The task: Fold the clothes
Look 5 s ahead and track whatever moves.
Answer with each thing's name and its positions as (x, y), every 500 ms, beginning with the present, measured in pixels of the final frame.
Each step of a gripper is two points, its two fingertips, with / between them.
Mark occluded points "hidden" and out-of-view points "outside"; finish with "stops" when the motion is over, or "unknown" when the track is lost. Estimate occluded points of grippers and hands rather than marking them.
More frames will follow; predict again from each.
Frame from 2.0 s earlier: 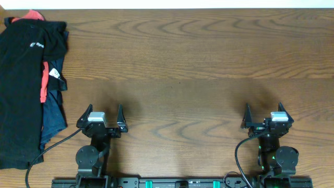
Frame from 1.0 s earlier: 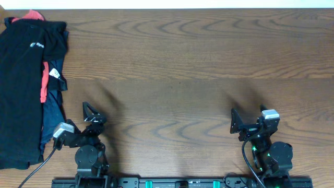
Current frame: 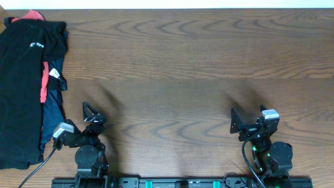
robot's left gripper: (68, 121)/(84, 105) (68, 121)/(84, 105) (68, 121)/(84, 105) (66, 122)/(82, 106) (65, 123)/(81, 106) (66, 123)/(82, 106) (70, 119)/(94, 105) (66, 78)/(94, 67) (92, 78)/(119, 73) (95, 70)/(119, 66) (95, 72)/(120, 67)

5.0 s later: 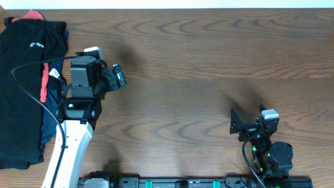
robot's left gripper: (95, 72)/(120, 67) (96, 72)/(122, 67) (96, 72)/(122, 67) (97, 71)/(121, 66) (100, 73)/(117, 69) (78, 66)/(94, 60) (27, 67)/(43, 57) (22, 81)/(40, 69) (21, 68)/(38, 59) (27, 75)/(43, 66) (18, 80)/(32, 72)

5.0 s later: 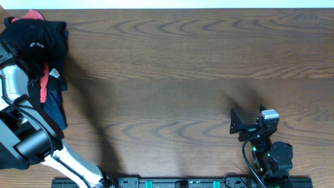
black polo shirt: (24, 89) (24, 89) (24, 89) (24, 89) (24, 88) (33, 82) (57, 74) (102, 76) (120, 77) stops
robot's left gripper: (18, 80)/(32, 72) (34, 72)/(45, 66) (29, 74)/(38, 69) (32, 72)/(32, 71) (34, 63)/(34, 63) (54, 42)/(55, 42) (103, 34)/(104, 34) (154, 41)/(155, 41) (172, 48)/(173, 49) (172, 51)/(173, 51) (172, 51)/(173, 51)
robot's right gripper: (233, 110)/(259, 106) (233, 110)/(259, 106) (233, 110)/(259, 106) (233, 110)/(259, 106) (233, 110)/(259, 106) (233, 110)/(259, 106) (233, 110)/(259, 106) (233, 110)/(259, 106) (233, 110)/(259, 106) (232, 111)/(258, 106) (242, 117)/(271, 112)

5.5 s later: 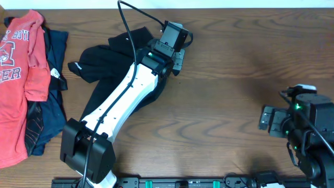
black polo shirt: (121, 77) (121, 77) (133, 81) (151, 85) (166, 90) (171, 91) stops
robot's left gripper: (172, 52)/(172, 52) (171, 53)/(172, 53) (189, 62)/(189, 62) (219, 82)/(220, 82) (234, 96)/(235, 96) (206, 63)/(225, 76) (154, 52)/(175, 57) (125, 55)/(147, 53) (121, 70)/(140, 64) (122, 69)/(140, 63) (132, 69)/(133, 69)
robot's right gripper: (264, 108)/(298, 114) (291, 112)/(330, 125) (293, 112)/(330, 129) (293, 113)/(329, 130) (293, 113)/(329, 130) (291, 113)/(327, 129) (275, 105)/(308, 118) (240, 105)/(269, 110) (238, 108)/(266, 111) (239, 113)/(268, 116) (241, 113)/(271, 116)

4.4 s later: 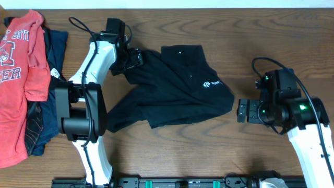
black polo shirt: (172, 91) (172, 91) (173, 91) (175, 91) (176, 92) (182, 89) (182, 92) stops
robot's left gripper: (124, 70)/(142, 64) (128, 71)/(135, 69) (138, 62)/(138, 62) (170, 34)/(171, 34) (174, 36)/(175, 36) (203, 29)/(203, 30) (172, 29)/(197, 33) (128, 55)/(146, 51) (132, 72)/(148, 67) (123, 75)/(139, 70) (124, 75)/(140, 70)
robot's right gripper: (239, 112)/(267, 115) (241, 114)/(271, 117) (242, 112)/(270, 114) (243, 109)/(273, 111) (242, 106)/(272, 107) (241, 105)/(271, 107) (242, 108)/(271, 110) (242, 108)/(271, 110) (241, 107)/(271, 109) (230, 91)/(257, 91) (215, 62)/(238, 58)

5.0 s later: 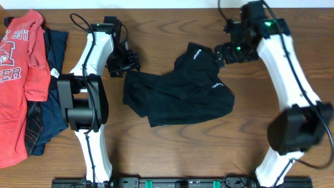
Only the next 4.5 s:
black polo shirt: (182, 92) (182, 92) (182, 92) (182, 92) (182, 92) (182, 92) (183, 81) (185, 67) (190, 49) (194, 31)
robot's left gripper: (124, 75)/(140, 70) (124, 76)/(140, 71) (125, 77)/(142, 71) (128, 76)/(139, 73) (127, 77)/(142, 73) (135, 75)/(136, 75) (134, 72)/(135, 72) (119, 23)/(119, 23) (113, 13)/(113, 13) outside
robot's right gripper: (215, 62)/(238, 58) (192, 65)/(211, 58) (200, 64)/(214, 60) (206, 60)/(206, 60) (207, 62)/(207, 62) (207, 63)/(207, 63) (209, 51)/(209, 51) (242, 22)/(242, 22) (290, 4)/(290, 4) outside

